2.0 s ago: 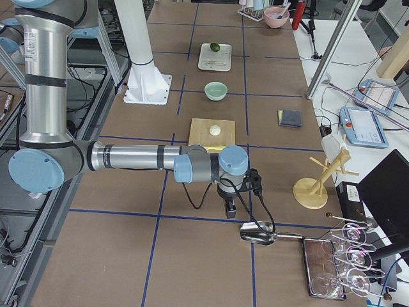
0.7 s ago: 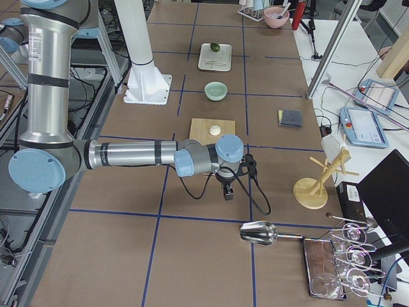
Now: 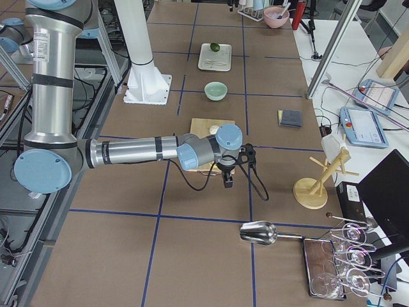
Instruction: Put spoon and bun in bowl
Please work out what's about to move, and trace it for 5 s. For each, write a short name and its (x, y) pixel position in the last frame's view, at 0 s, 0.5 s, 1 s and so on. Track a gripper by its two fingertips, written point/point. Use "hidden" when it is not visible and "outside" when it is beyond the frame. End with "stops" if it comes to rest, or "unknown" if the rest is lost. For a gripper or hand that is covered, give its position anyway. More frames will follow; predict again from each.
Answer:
white spoon: (215, 63) (215, 63) (215, 63) (215, 63) (215, 63) (215, 63) (216, 67) (216, 72) (218, 76) (219, 80) (220, 84)
robot's left gripper: (233, 18)/(229, 21) (230, 41)/(227, 44) (226, 52)/(224, 57) (223, 59)/(221, 65) (222, 61)/(221, 65) (221, 63)/(221, 65) (221, 61)/(221, 62) (224, 70)/(224, 72) (227, 77)/(228, 78) (227, 78)/(228, 79) (224, 75)/(227, 78)

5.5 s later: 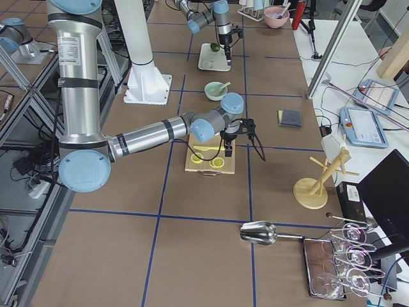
white bun: hidden hidden hidden (215, 130) (215, 130) (215, 128) (215, 111) (216, 94) (217, 83) hidden hidden
robot's left gripper: (229, 62)/(229, 65) (232, 49)/(232, 52) (233, 48)/(232, 51) (233, 48)/(232, 51) (233, 48)/(232, 51) (233, 47)/(232, 50) (232, 43)/(231, 47) (232, 41)/(231, 44) (232, 41)/(231, 44) (232, 40)/(231, 43) (238, 26)/(236, 30)
robot's right gripper: (226, 138)/(226, 155) (216, 120)/(215, 133) (212, 120)/(211, 133) (215, 122)/(214, 135) (215, 127)/(215, 136) (215, 128)/(215, 131) (220, 107)/(219, 111) (218, 79)/(216, 84) (217, 84)/(215, 90) (218, 81)/(214, 91) (226, 93)/(221, 106)

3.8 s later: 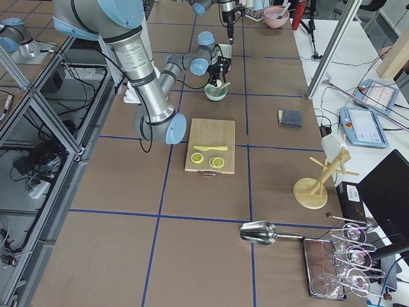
white bun: (217, 83) hidden hidden hidden hidden (215, 95) stops
robot's left gripper: (232, 41)/(231, 44) (232, 41)/(231, 44) (236, 32)/(234, 36) (240, 12)/(237, 15) outside outside outside outside stops
robot's right gripper: (217, 81)/(215, 87) (217, 84)/(214, 91) (223, 85)/(218, 97) (231, 115)/(229, 130) (238, 151)/(241, 169) (237, 176)/(242, 196) (234, 185)/(238, 206) stops

